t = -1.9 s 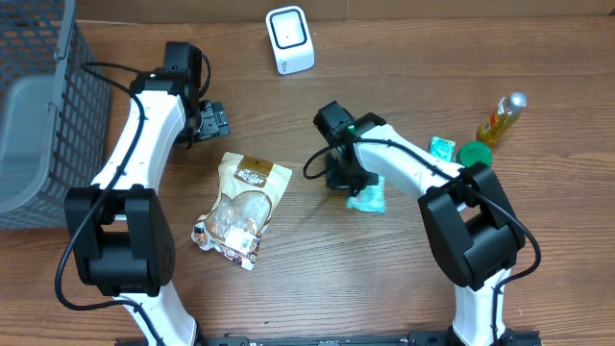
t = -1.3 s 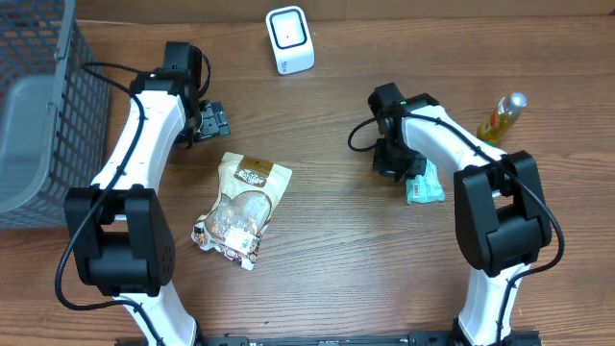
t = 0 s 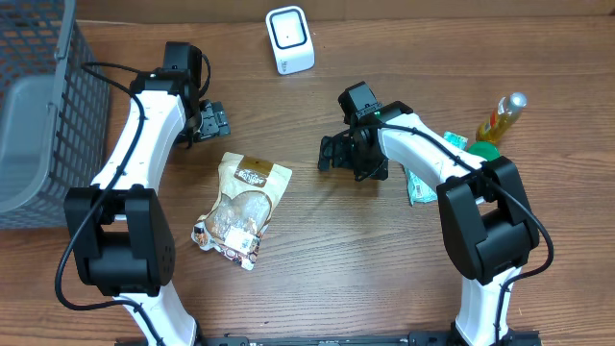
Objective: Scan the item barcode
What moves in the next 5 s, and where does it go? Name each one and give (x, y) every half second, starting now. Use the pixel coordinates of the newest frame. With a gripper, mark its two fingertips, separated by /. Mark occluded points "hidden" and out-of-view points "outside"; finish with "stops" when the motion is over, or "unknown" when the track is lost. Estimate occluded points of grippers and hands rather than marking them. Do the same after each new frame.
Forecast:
beige and brown food pouch: (242, 209) (242, 209) (242, 209) (242, 209) (242, 209) (242, 209) (256, 199) (278, 184) (296, 171) stops
robot's left gripper: (172, 143)/(216, 131) (173, 136)/(217, 123) (211, 133)/(250, 117) (211, 144)/(251, 129) (203, 160)/(220, 154) (205, 170)/(238, 157) (197, 143)/(240, 126) (195, 156)/(239, 138) (209, 158)/(249, 143) (248, 183)/(276, 175) (264, 186)/(288, 177)
robot's right gripper: (323, 167)/(363, 173) (322, 166)/(362, 171) (329, 164)/(354, 167) (313, 172)/(313, 172) (266, 176)/(266, 176) (256, 182)/(256, 182) (265, 180)/(266, 180) (284, 170)/(284, 170) (328, 158)/(332, 158) (322, 159)/(332, 159) (320, 159)/(333, 159)

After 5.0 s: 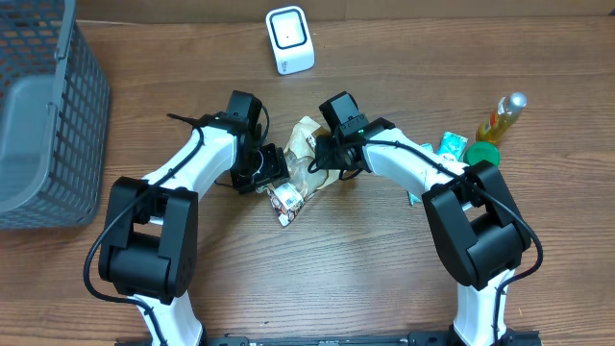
robot's left gripper: (264, 186)/(288, 177) (271, 184)/(284, 178) (267, 182)/(275, 179) (264, 180)/(271, 179) (264, 181)/(270, 180) (264, 182)/(270, 181) (263, 183)/(270, 181) (263, 182)/(270, 181) (263, 182)/(271, 180) (258, 183)/(270, 180) (238, 187)/(278, 181)
robot's right gripper: (320, 159)/(333, 159) (307, 159)/(341, 159) (316, 163)/(355, 159) (334, 154)/(374, 151) (334, 158)/(373, 154) (328, 173)/(364, 169) (319, 162)/(354, 158) (307, 167)/(332, 166) (298, 170)/(318, 171) (283, 179)/(299, 179) (289, 178)/(295, 178)

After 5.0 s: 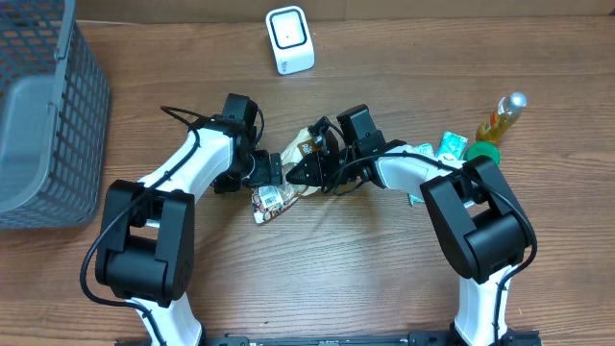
beige and brown food pouch: (293, 173) (283, 175) (280, 175) (278, 174) (278, 174) (278, 174) (278, 174) (280, 180) (306, 98) (288, 27) (268, 16)
robot's left gripper: (238, 187)/(278, 181) (226, 176)/(266, 166) (223, 162)/(257, 150) (174, 162)/(214, 152) (169, 154)/(210, 145) (168, 149)/(209, 140) stops
robot's right gripper: (289, 178)/(295, 178) (290, 178)/(295, 178) (290, 178)/(295, 178) (291, 178)/(294, 178) (293, 178)/(293, 178) (293, 178)/(293, 178) (293, 178)/(293, 178) (299, 187)/(299, 187) (317, 111)/(317, 111) (314, 42)/(314, 42) (286, 26)/(286, 26)

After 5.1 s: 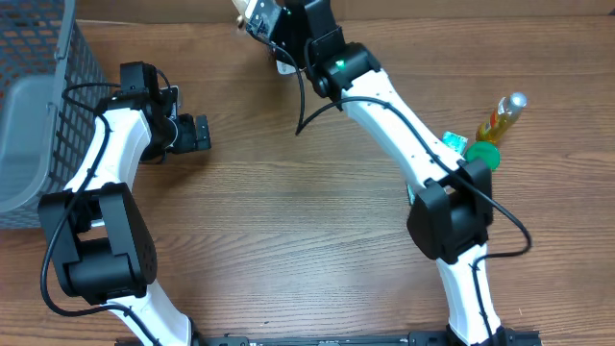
beige and brown food pouch: (264, 13) (268, 20) (266, 29) (264, 38) (263, 40) (263, 36) (263, 38) (272, 29) (313, 146) (320, 176) (315, 191)
robot's right gripper: (284, 18)/(284, 18) (287, 23)/(287, 23) (280, 49)/(281, 47) (279, 62)/(280, 60) (276, 51)/(277, 49) (277, 48)/(277, 47) (277, 55)/(277, 55) (290, 56)/(290, 56) (319, 144)/(319, 144) (318, 173)/(353, 153) (313, 143)/(355, 137)

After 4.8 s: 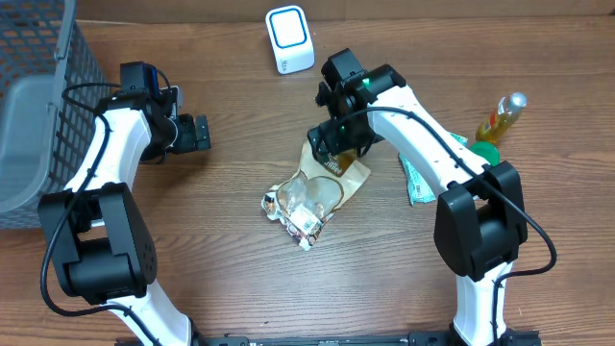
beige and brown food pouch: (315, 191) (315, 191) (315, 191) (315, 191) (337, 179) (354, 166) (366, 155) (373, 148) (376, 146) (380, 143) (380, 141)
robot's right gripper: (319, 153)/(359, 139) (307, 155)/(319, 155) (256, 194)/(261, 193) (243, 226)/(243, 226) (285, 223)/(285, 223) (350, 205)/(350, 205) (345, 208)/(345, 208) (304, 170)/(308, 169) (328, 148)/(333, 147) (345, 172)/(349, 171) (346, 104)/(392, 101)

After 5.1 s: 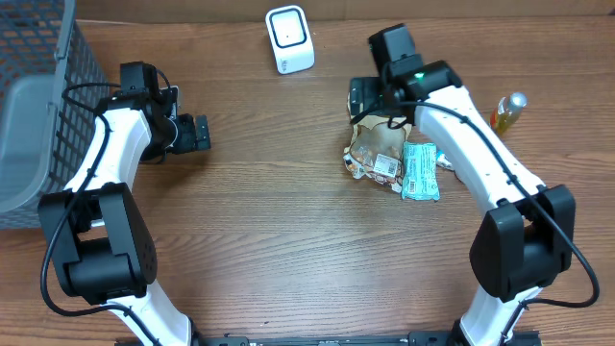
robot's right gripper: (359, 100)/(405, 99) (364, 98)/(410, 99) (364, 98)/(410, 99) (364, 98)/(410, 99) (364, 98)/(410, 99) (364, 98)/(410, 99) (363, 95)/(410, 96) (390, 58)/(448, 61) (460, 69)/(530, 71) (524, 177)/(596, 176) (509, 217)/(571, 226)

